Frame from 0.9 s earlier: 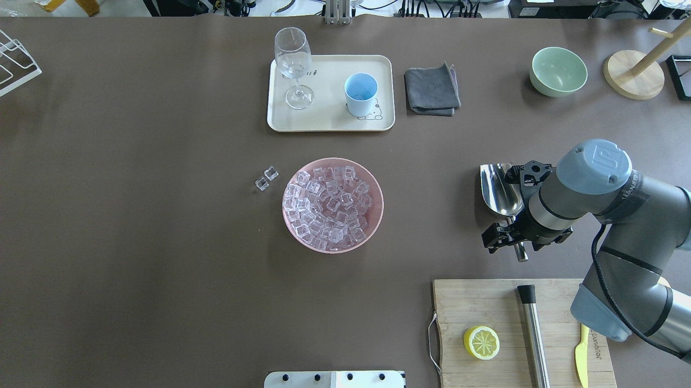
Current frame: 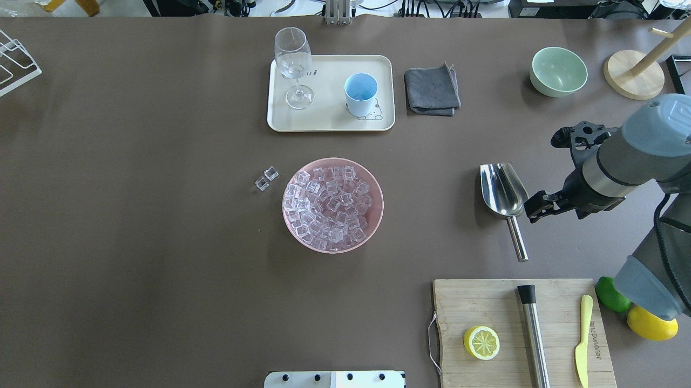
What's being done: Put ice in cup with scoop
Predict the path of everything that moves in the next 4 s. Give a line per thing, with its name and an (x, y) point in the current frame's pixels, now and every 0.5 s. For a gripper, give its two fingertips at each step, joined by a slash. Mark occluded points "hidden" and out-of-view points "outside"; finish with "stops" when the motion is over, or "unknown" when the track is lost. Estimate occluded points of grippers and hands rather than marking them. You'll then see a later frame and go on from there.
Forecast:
robot's right gripper: (531, 219)/(575, 216) (611, 210)/(657, 202) outside outside outside stops

